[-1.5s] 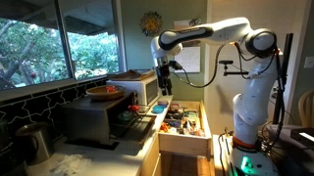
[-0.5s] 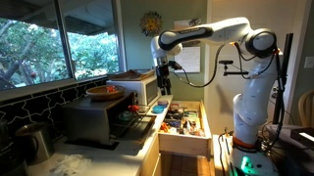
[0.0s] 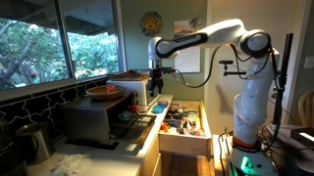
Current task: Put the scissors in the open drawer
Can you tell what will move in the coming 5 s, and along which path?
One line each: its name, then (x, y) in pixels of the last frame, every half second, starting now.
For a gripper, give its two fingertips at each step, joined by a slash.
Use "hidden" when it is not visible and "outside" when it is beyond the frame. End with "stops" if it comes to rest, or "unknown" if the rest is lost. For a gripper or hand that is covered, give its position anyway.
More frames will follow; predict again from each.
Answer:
gripper: (160, 94)/(153, 96) (154, 98)/(144, 100) (154, 99)/(143, 100) (149, 101)/(138, 102) (149, 106)/(138, 107) (147, 109)/(138, 110) (144, 108)/(135, 109) (142, 109)/(134, 110) (140, 110)/(134, 112) (139, 110)/(136, 111) (139, 108)/(136, 109)

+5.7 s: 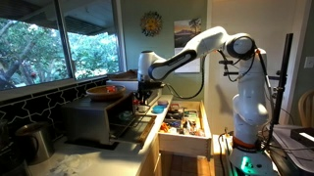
red-handled scissors: (139, 102) (152, 93) (166, 91) (177, 94) (185, 99) (188, 104) (187, 105) (183, 112) (181, 117) (179, 121) (177, 124)
gripper: (144, 103)/(141, 104) (154, 94)/(152, 94) (168, 91)/(166, 91) (177, 94)/(175, 94) (185, 100)/(182, 100) (187, 105)/(185, 105) (187, 106)/(185, 105) (183, 112)/(181, 111) (178, 118)/(176, 118) (175, 122)/(173, 121) (176, 121)/(172, 120)

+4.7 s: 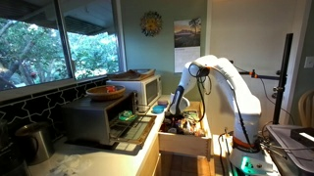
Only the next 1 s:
gripper: (174, 123)/(172, 122) (181, 119)/(174, 119) (188, 110)/(179, 112)

